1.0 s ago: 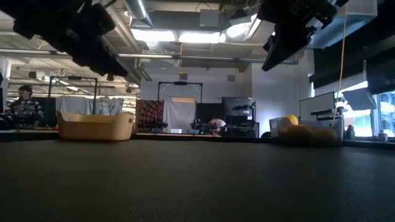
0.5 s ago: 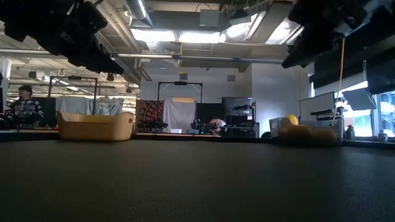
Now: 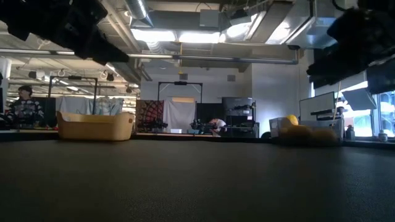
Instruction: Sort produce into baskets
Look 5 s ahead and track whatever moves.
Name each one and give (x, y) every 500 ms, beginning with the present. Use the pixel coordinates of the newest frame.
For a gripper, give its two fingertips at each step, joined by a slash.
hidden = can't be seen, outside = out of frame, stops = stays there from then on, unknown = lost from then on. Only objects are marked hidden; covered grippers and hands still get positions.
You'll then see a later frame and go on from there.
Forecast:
left gripper: (128, 59)/(104, 65) (124, 50)/(100, 63) (108, 37)/(88, 64) (103, 46)/(82, 72) (101, 50)/(80, 76) stops
right gripper: (307, 72)/(317, 85) (311, 65)/(331, 86) (312, 62)/(336, 86) stops

